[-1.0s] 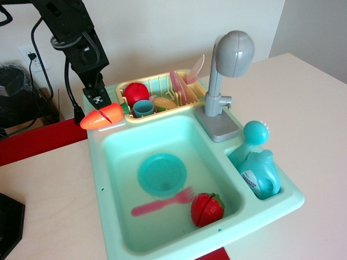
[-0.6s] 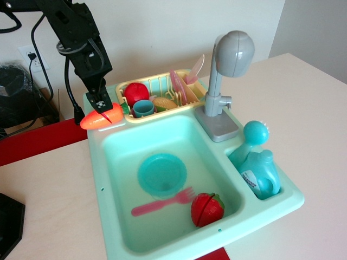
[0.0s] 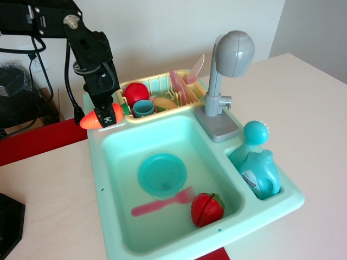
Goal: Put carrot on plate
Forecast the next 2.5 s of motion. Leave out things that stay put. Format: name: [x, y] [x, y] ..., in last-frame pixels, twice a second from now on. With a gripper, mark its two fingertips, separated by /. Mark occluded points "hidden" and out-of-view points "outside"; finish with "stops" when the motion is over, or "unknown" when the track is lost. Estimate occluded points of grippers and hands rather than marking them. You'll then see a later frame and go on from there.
orange toy carrot: [105, 116] [105, 116] [113, 118] [130, 129] [142, 151] [152, 162]
black robot gripper: [110, 126]/[104, 109] [109, 130]/[105, 113] [115, 133]/[110, 117] [131, 146]/[126, 129] [139, 166]/[134, 149] [134, 173]/[129, 155]

